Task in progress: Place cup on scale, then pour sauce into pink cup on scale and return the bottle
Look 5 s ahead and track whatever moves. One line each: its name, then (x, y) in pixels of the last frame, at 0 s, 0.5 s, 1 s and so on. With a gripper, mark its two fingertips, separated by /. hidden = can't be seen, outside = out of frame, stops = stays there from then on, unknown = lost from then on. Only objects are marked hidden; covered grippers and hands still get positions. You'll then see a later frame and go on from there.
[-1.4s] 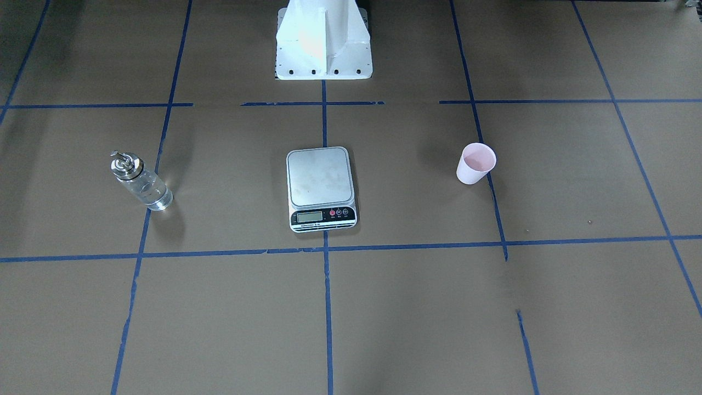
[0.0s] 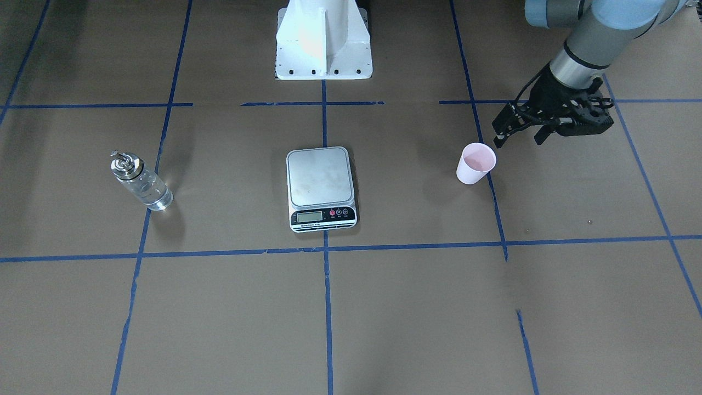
pink cup: (475, 163) (475, 163) (475, 163) (473, 161) (462, 152) (452, 143) (433, 137) (375, 151) (317, 164) stops
robot's left gripper: (537, 143)/(499, 146) (514, 153)/(480, 160) (519, 153)/(486, 160) (509, 149)/(476, 155) (497, 152)/(472, 156) (481, 150)/(480, 151) (448, 128)/(447, 128) (375, 136)/(374, 137) (331, 155)/(329, 156) (327, 161)/(326, 162) (332, 162)/(331, 162)

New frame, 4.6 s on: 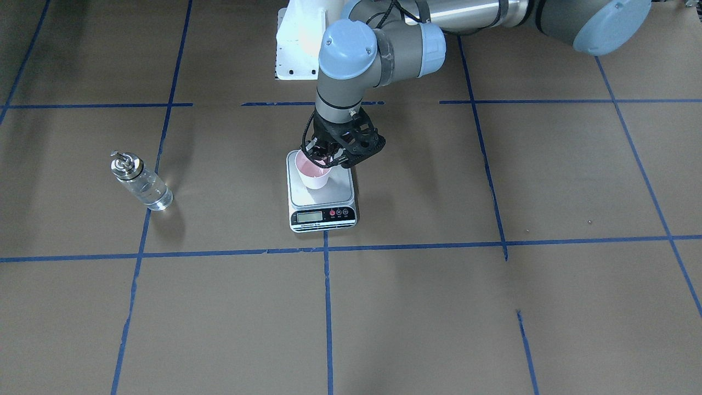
robot's left gripper: (327, 161)/(326, 162) (333, 162)/(332, 163) (341, 154)/(324, 162) (360, 127)/(322, 140) (390, 110)/(349, 119) (446, 101)/(404, 105) (524, 107)/(477, 110) (630, 118)/(576, 114) outside/(675, 124) outside outside
robot's right gripper: outside outside outside outside outside (59, 74)/(14, 76) (117, 90)/(74, 90) (142, 105)/(99, 107) (143, 128)/(101, 133) (148, 134)/(104, 139) (162, 150)/(119, 154)

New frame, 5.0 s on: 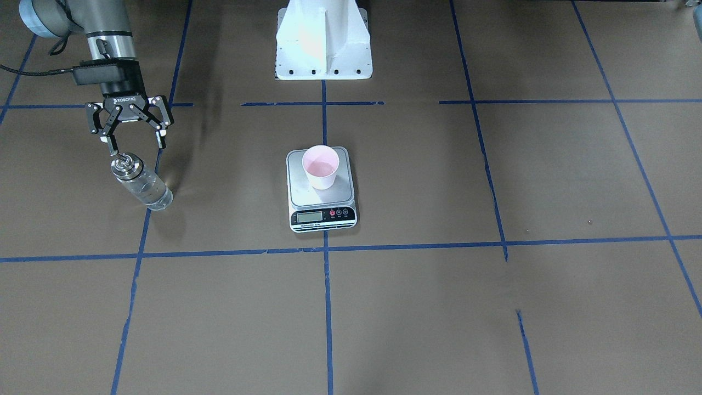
clear glass bottle with metal spout: (144, 183) (144, 183) (144, 183) (144, 183) (143, 183) (149, 182) (173, 176) (197, 170) (209, 163) stops
robot's right gripper: (162, 149)/(118, 154) (165, 156)/(121, 161) (172, 171)/(128, 176) (167, 178)/(122, 182) (164, 181)/(121, 185) (161, 189)/(129, 192) (183, 186)/(149, 190) (216, 179)/(179, 180) (232, 168)/(200, 167) (220, 174)/(198, 169) (216, 172)/(202, 164)

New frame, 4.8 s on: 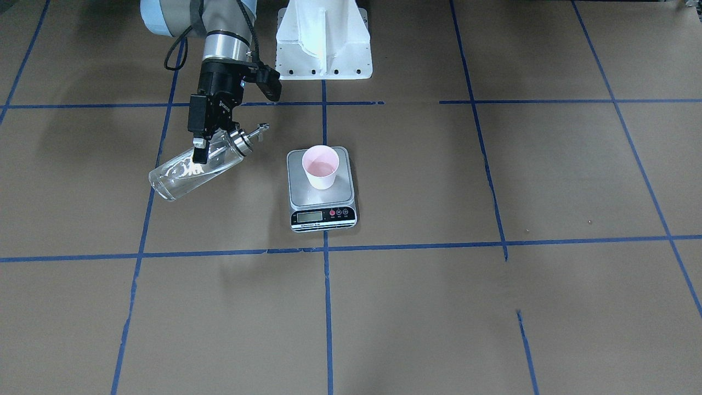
clear glass bottle with metal spout: (204, 165) (216, 164) (227, 163) (235, 163) (242, 163) (241, 163) (241, 164) (244, 166) (247, 168) (251, 169) (257, 170)
robot's right gripper: (216, 173)/(200, 166) (223, 170)/(212, 161) (234, 173)/(227, 164) (239, 172)/(235, 162) (247, 175)/(247, 163) (244, 176)/(248, 162) (242, 175)/(249, 160) (245, 176)/(250, 162) (251, 178)/(250, 165) (258, 180)/(251, 169) (267, 181)/(251, 172)

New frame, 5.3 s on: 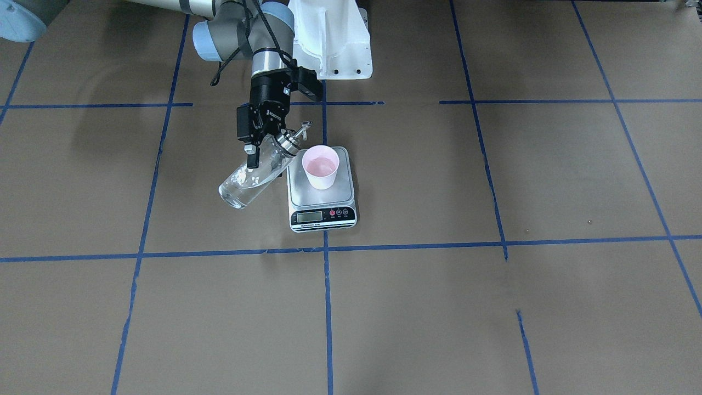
clear glass bottle with metal spout: (260, 170) (249, 166) (238, 162) (211, 170) (170, 188) (147, 189) (128, 190) stops
robot's right gripper: (274, 178)/(253, 171) (283, 171)/(253, 167) (265, 167)/(229, 168) (232, 178)/(198, 180) (184, 197)/(152, 194) (158, 199)/(128, 195) (141, 199)/(111, 193) stops

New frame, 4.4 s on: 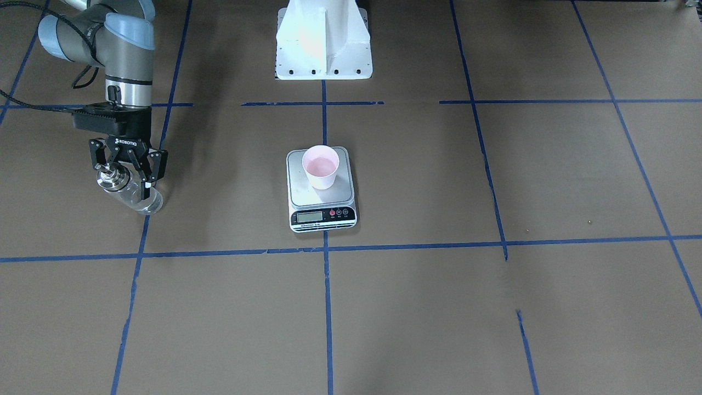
robot's right gripper: (144, 198)/(114, 192) (145, 198)/(116, 192) (143, 198)/(113, 192) (149, 196)/(108, 188) (156, 187)/(116, 180) (162, 157)/(122, 148) (167, 120)/(126, 112) (144, 91)/(98, 82) (37, 106)/outside outside outside

